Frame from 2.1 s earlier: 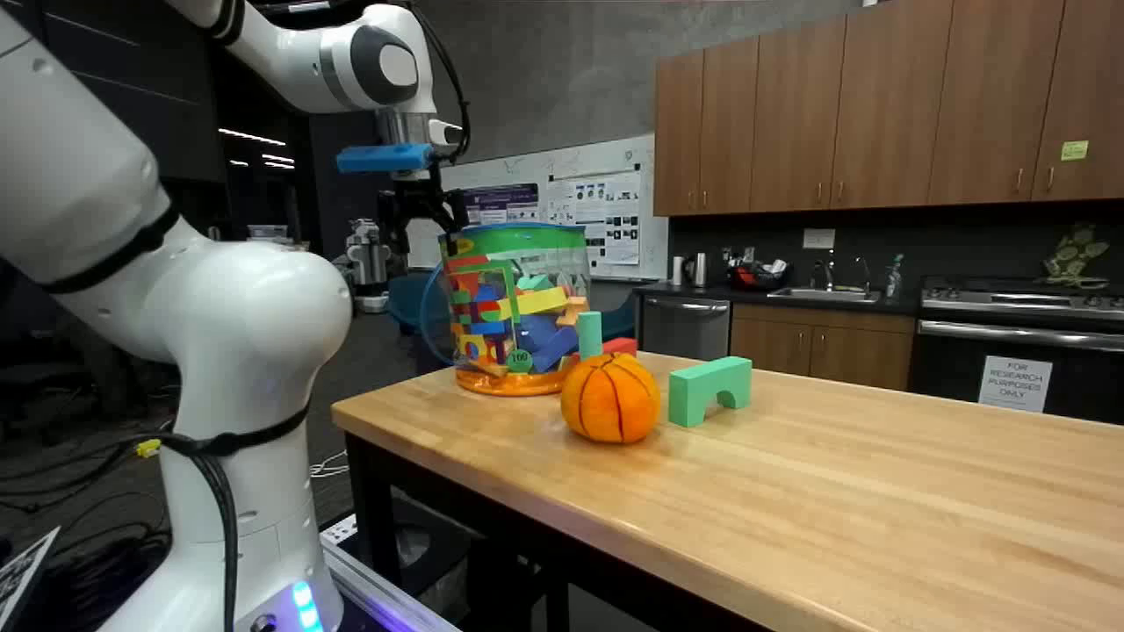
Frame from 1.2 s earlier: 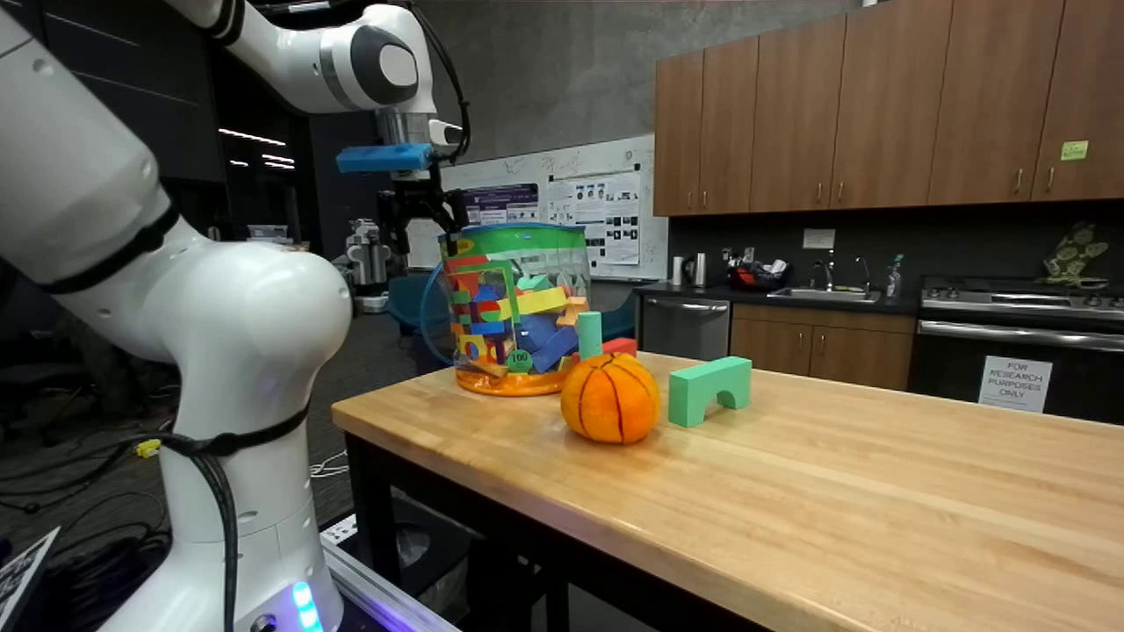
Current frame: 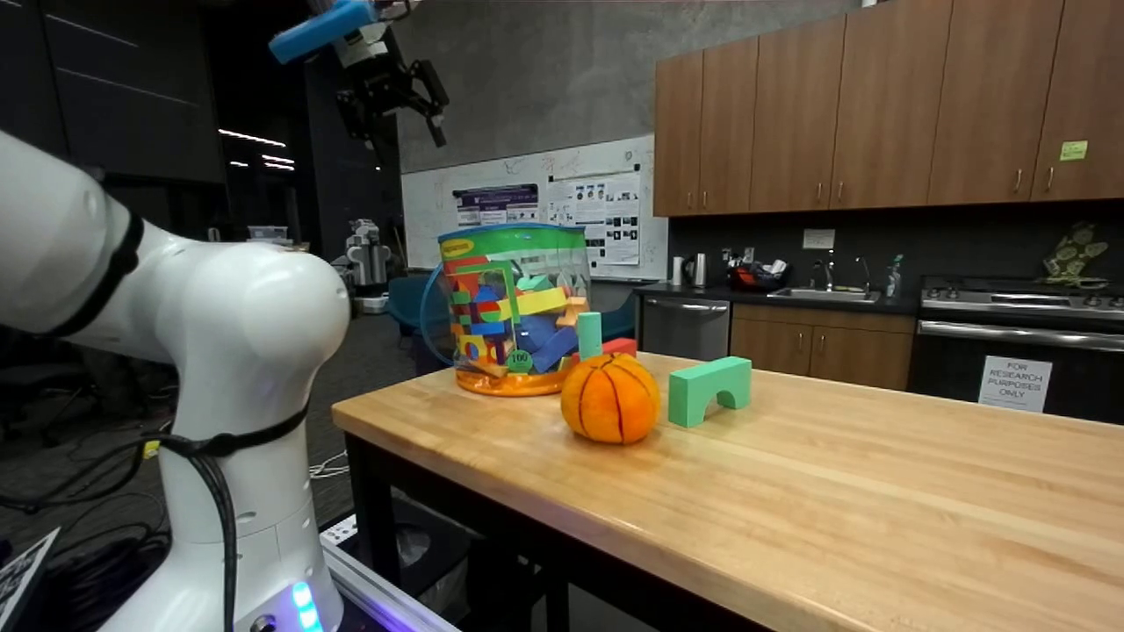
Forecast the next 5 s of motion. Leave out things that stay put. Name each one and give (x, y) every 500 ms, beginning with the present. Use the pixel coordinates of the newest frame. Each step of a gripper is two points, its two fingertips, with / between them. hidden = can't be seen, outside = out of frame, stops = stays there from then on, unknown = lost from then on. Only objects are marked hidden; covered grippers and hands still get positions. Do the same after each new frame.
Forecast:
gripper: (443, 151)/(393, 167) (442, 129)/(392, 148) (445, 106)/(395, 126) (473, 85)/(426, 106) (503, 121)/(459, 136) (510, 197)/(468, 208) (518, 280)/(477, 289) (519, 284)/(479, 292) (500, 295)/(462, 294) (489, 311)/(455, 304) (482, 314)/(462, 310)

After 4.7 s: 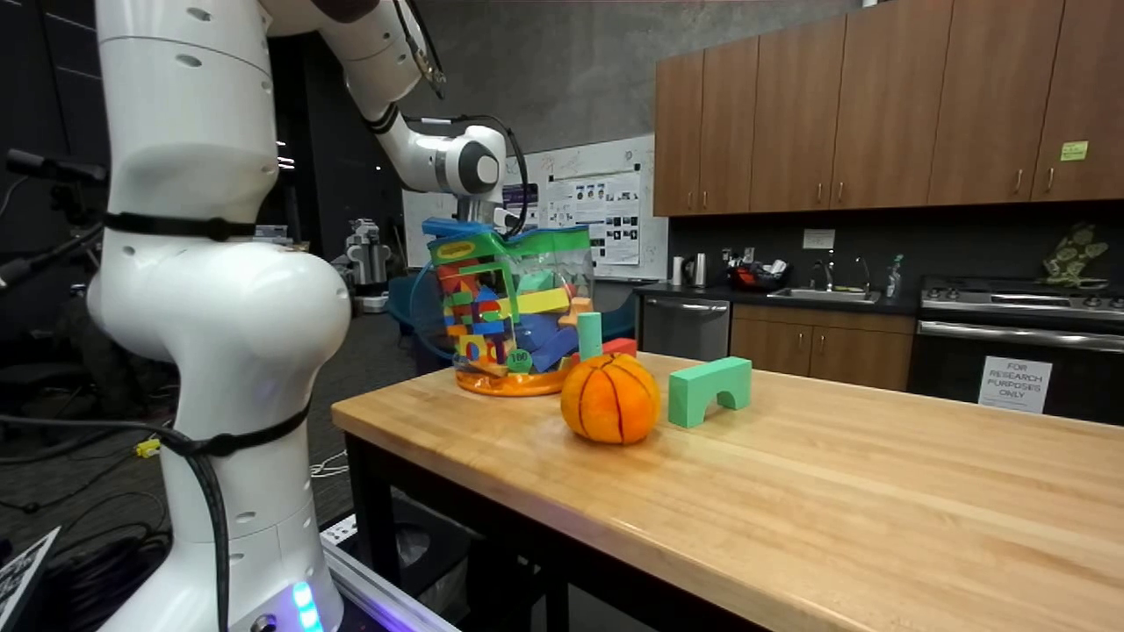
gripper: (485, 313)/(459, 308) (480, 316)/(464, 312) (489, 287)/(476, 287) (492, 195)/(477, 198) (483, 115)/(463, 122) (487, 110)/(457, 120) (492, 106)/(449, 121) (491, 127)/(446, 142) (491, 181)/(447, 193) (488, 235)/(443, 243) (484, 265)/(439, 272)

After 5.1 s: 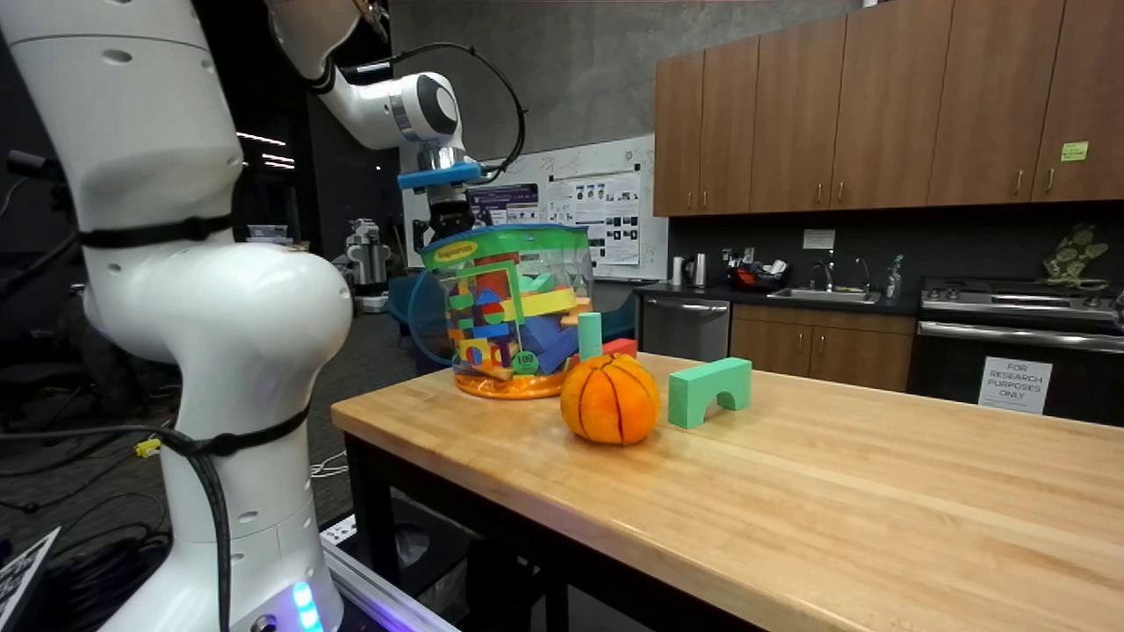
clear plastic bag of toy blocks: (513, 312) (511, 312) (522, 312) stops
gripper: (483, 269)/(439, 275) (481, 278)/(436, 284) (485, 296)/(443, 302) (514, 293)/(473, 297) (517, 291)/(476, 295) (514, 290)/(473, 293) (502, 299)/(461, 301) (502, 305)/(461, 307) (490, 305)/(466, 306) stops

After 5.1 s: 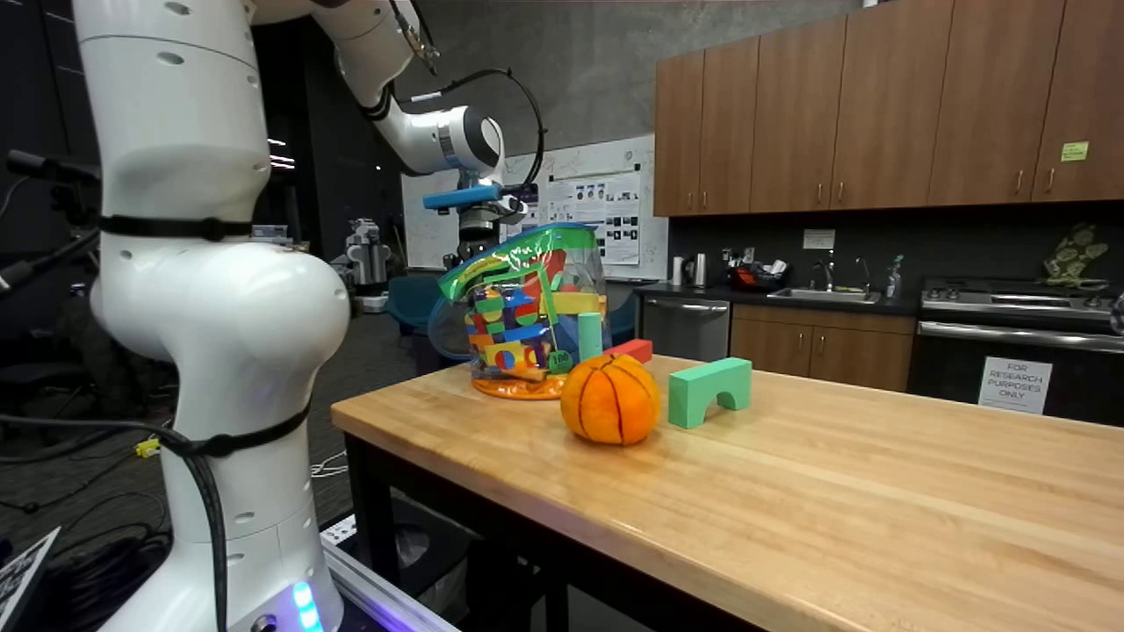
gripper: (485, 305)/(469, 306) (486, 305)/(468, 306) (497, 299)/(459, 303) (503, 308)/(462, 315) (496, 314)/(458, 321) (491, 317)/(461, 322) (492, 317)/(463, 323) (509, 230)/(478, 243) (494, 97)/(459, 121) (494, 78)/(450, 109) (494, 78)/(450, 109)

